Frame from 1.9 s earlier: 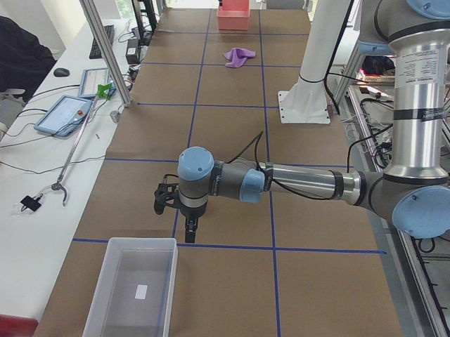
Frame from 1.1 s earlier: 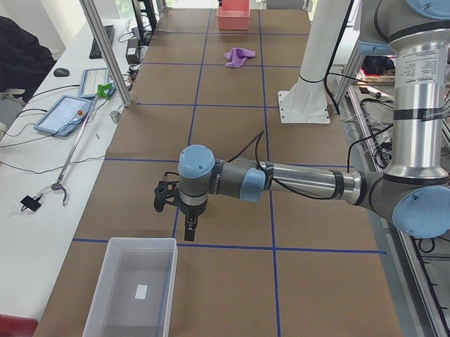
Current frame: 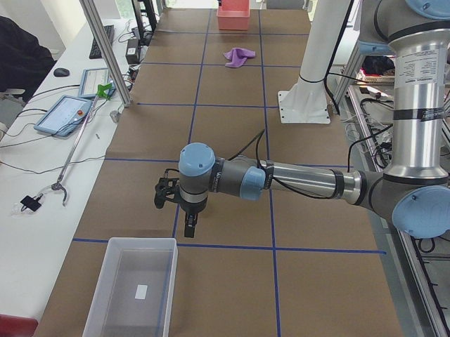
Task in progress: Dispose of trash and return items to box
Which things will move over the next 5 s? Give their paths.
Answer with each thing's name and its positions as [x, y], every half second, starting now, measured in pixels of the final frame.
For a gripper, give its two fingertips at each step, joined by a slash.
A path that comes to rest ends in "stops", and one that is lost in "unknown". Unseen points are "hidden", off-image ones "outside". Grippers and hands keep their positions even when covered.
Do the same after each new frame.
pale green bowl: hidden hidden hidden [238, 176] [238, 176] [238, 176] [238, 176] [238, 175] [238, 174] [238, 173] [222, 171]
left gripper: [189, 237]/[190, 232] [188, 234]/[189, 229] [187, 230]/[188, 225] [185, 211]/[186, 206] [195, 197]/[196, 192] [210, 195]/[211, 190] [226, 194]/[227, 188] [239, 193]/[239, 186] [241, 189]/[241, 184] [242, 185]/[242, 183] [228, 188]/[228, 185]

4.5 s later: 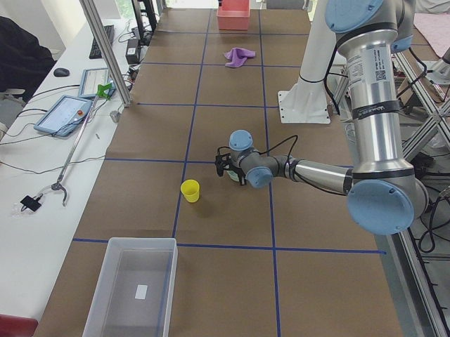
pale green bowl: [238, 173] [223, 171] hidden hidden hidden hidden [137, 300] [140, 308] [144, 316] [145, 313] [146, 310]
left gripper: [243, 185]/[243, 183] [228, 188]/[228, 185] [202, 227]/[200, 225] [174, 270]/[171, 267] [160, 297]/[157, 294] [162, 305]/[159, 302] [165, 314]/[161, 310] [167, 320]/[162, 316] [167, 322]/[161, 317] [150, 296]/[148, 291] [134, 271]/[134, 264]

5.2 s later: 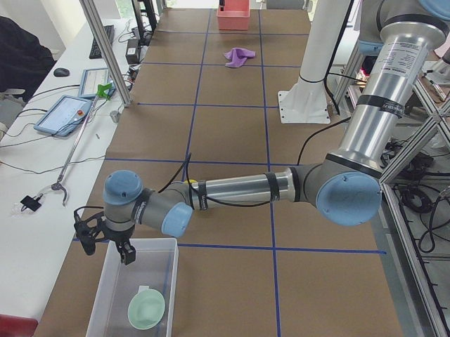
purple cloth: [239, 57] [239, 57] [239, 57] [239, 57] [239, 56] [236, 48] [231, 37] [227, 26] [227, 17] [227, 11] [228, 9]
left gripper: [129, 263]/[130, 256] [136, 235]/[138, 229] [140, 223]/[141, 217] [143, 212]/[144, 206] [146, 210]/[147, 204] [159, 208]/[159, 202] [176, 207]/[177, 201] [190, 206]/[191, 199] [190, 207]/[191, 199] [191, 206]/[191, 198] [191, 202]/[191, 196]
right gripper: [221, 11]/[221, 9] [225, 25]/[225, 22] [227, 39]/[227, 36] [229, 53]/[229, 49] [232, 53]/[232, 51] [231, 44]/[231, 42] [227, 29]/[227, 27] [225, 16]/[225, 14] [225, 8]/[225, 7] [224, 3]/[224, 1] outside

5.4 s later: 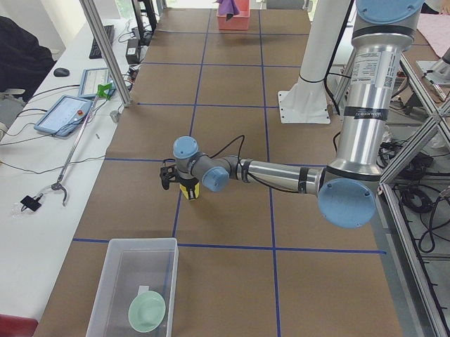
yellow cup: [190, 189] [170, 193] [150, 198] [136, 221] [127, 245] [130, 259] [140, 260] [148, 262] [150, 263] stops
left gripper: [192, 199]/[192, 194] [170, 203]/[170, 199] [147, 208]/[149, 204] [131, 235]/[133, 230] [119, 264]/[122, 258] [126, 282]/[128, 276] [139, 283]/[140, 277] [149, 284]/[150, 277] [151, 284]/[151, 276] [152, 283]/[152, 274] [145, 273]/[146, 264]

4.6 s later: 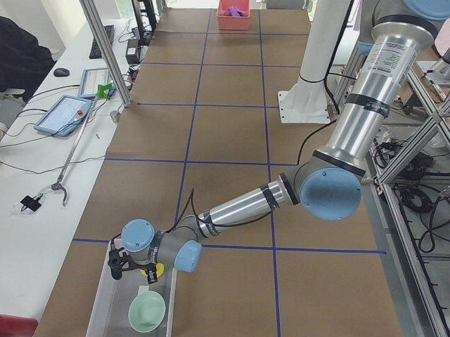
left gripper: [153, 283]/[153, 274] [143, 270]/[144, 261] [141, 258]/[142, 251] [152, 250]/[153, 243] [163, 242]/[165, 235] [172, 237]/[173, 231] [176, 238]/[177, 232] [180, 239]/[181, 233] [184, 239]/[186, 233] [189, 238]/[190, 232] [193, 237]/[194, 232]

